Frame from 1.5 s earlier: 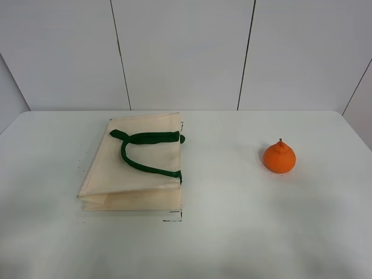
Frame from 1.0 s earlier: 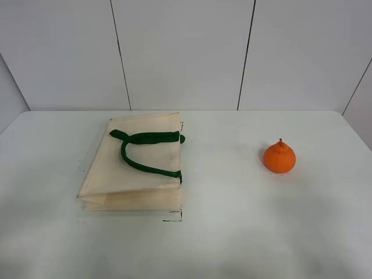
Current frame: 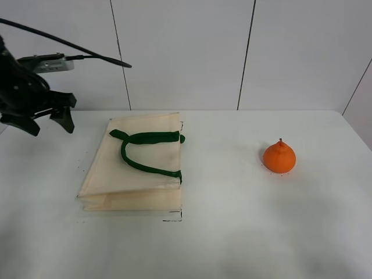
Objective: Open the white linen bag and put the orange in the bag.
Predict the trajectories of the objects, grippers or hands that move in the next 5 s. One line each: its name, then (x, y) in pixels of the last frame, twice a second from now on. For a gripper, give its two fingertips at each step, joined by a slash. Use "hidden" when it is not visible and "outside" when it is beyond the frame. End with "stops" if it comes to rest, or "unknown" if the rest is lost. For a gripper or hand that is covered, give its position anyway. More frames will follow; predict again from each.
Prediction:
white linen bag with green handles: (136, 164) (136, 164) (136, 164) (136, 164) (137, 163) (138, 157) (149, 148) stops
orange: (279, 158) (279, 158) (279, 158) (279, 158) (279, 158) (279, 158) (279, 158) (279, 158) (279, 158) (276, 150) (249, 101)
left gripper: (36, 135)/(71, 133) (71, 147)/(103, 144) (106, 158)/(134, 155) (122, 163)/(133, 161) (125, 135)/(130, 134) (133, 64)/(138, 65) (134, 43)/(140, 44) stops
right gripper: outside outside outside outside outside outside outside (289, 132)/(330, 131) (273, 152)/(305, 152) (275, 148)/(290, 145) (251, 98)/(264, 95)

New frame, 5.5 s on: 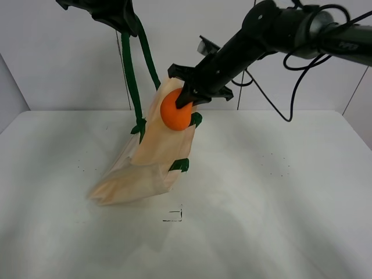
white linen bag with green handles: (147, 146) (146, 147) (149, 148) (153, 149) (153, 149) (153, 149) (153, 149) (153, 149) (154, 154) (155, 165) (155, 167)
orange: (176, 110) (158, 124) (156, 145) (149, 158) (149, 158) (149, 158) (149, 158) (149, 158) (149, 158) hidden hidden
left gripper: (130, 35)/(136, 37) (130, 35)/(136, 37) (130, 35)/(136, 37) (131, 35)/(137, 37) (131, 35)/(137, 37) (131, 36)/(137, 37) (131, 36)/(137, 37) (131, 36)/(137, 37) (135, 56)/(145, 57) (146, 106)/(167, 108) (137, 127)/(163, 129)
right gripper: (177, 108)/(191, 106) (157, 121)/(173, 121) (177, 123)/(209, 126) (229, 126)/(264, 122) (278, 125)/(316, 124) (285, 126)/(324, 125) outside outside outside outside outside

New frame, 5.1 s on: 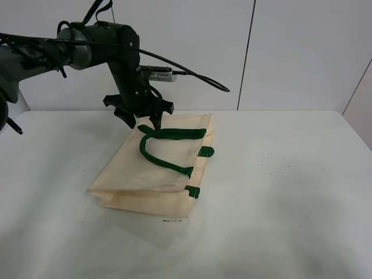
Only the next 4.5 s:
left gripper: (132, 128)/(158, 130) (87, 128)/(113, 127) (68, 129)/(94, 128) (40, 172)/(60, 170) (3, 234)/(13, 231) outside outside outside outside outside

